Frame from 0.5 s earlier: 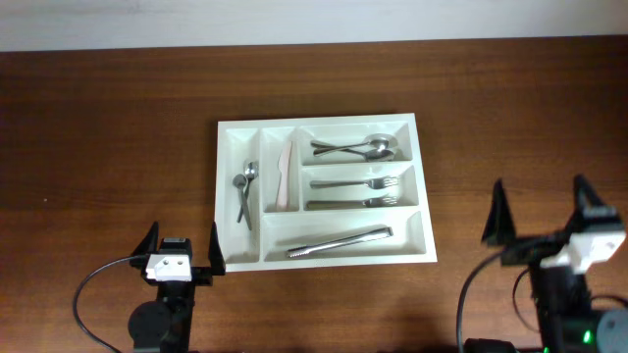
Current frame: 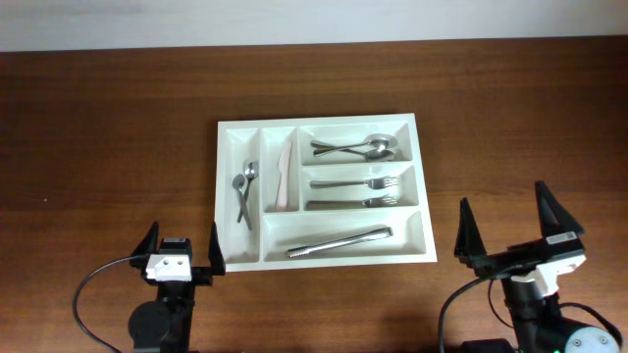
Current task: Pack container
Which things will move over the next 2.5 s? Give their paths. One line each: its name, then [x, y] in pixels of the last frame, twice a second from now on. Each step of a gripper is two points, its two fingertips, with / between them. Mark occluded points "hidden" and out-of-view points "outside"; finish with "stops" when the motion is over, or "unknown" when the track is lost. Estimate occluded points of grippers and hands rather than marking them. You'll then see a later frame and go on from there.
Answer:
robot's right gripper: [465, 197]/[534, 182] [454, 210]/[518, 195] [429, 216]/[482, 203] [425, 221]/[475, 209] stops

